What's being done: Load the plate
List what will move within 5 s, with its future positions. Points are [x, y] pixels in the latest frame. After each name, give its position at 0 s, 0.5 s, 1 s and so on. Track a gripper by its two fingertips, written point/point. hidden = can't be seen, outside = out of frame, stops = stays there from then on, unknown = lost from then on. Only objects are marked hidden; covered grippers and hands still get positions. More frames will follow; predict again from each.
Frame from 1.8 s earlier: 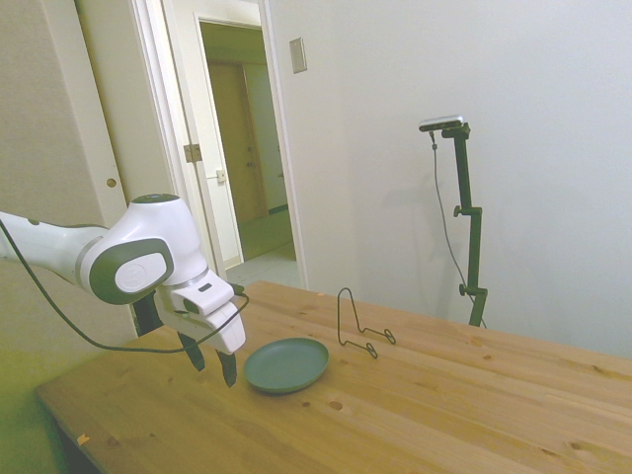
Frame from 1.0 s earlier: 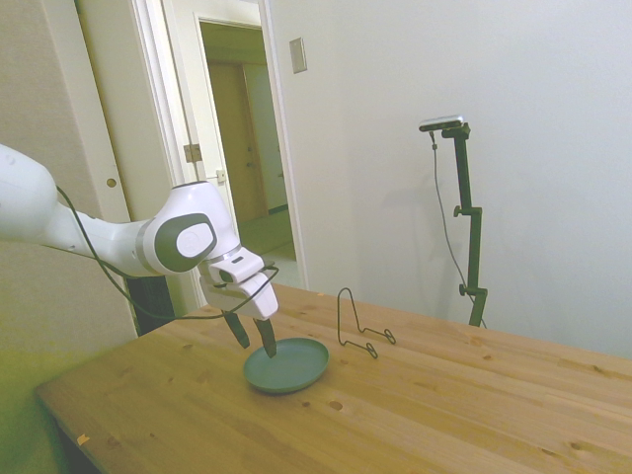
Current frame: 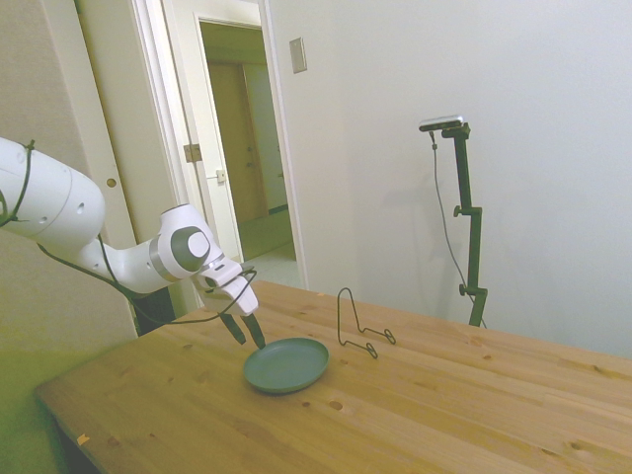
teal plate: [286, 365] [286, 365] [286, 365] [286, 365] [286, 365] [288, 366] [284, 371] [277, 357] [273, 331] [278, 306] [301, 295]
gripper: [261, 343]/[244, 339] [260, 348]/[245, 344] [265, 349]/[252, 345] [266, 351]/[254, 348] [266, 353]/[255, 351] [264, 356]/[258, 355] [263, 356]/[262, 356] [253, 332]/[253, 332] [239, 298]/[239, 298] [247, 273]/[247, 273] [272, 262]/[272, 262]

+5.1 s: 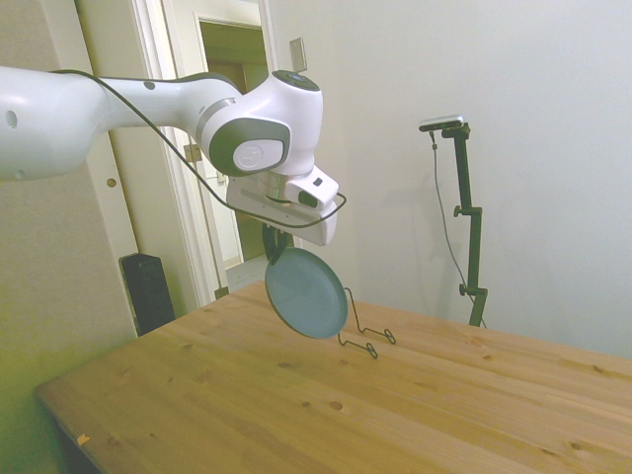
teal plate: [306, 293] [312, 281] [335, 269] [339, 274] [343, 277] [348, 283] [353, 293] [356, 300] stops
gripper: [274, 259]/[274, 259] [286, 245]/[286, 245] [309, 237]/[309, 237] [315, 242]/[315, 242] [322, 244]/[322, 244] [330, 252]/[330, 252] [334, 261]/[334, 261] [338, 267]/[338, 267] [339, 271]/[339, 271] [339, 272]/[339, 272] [334, 271]/[334, 271]

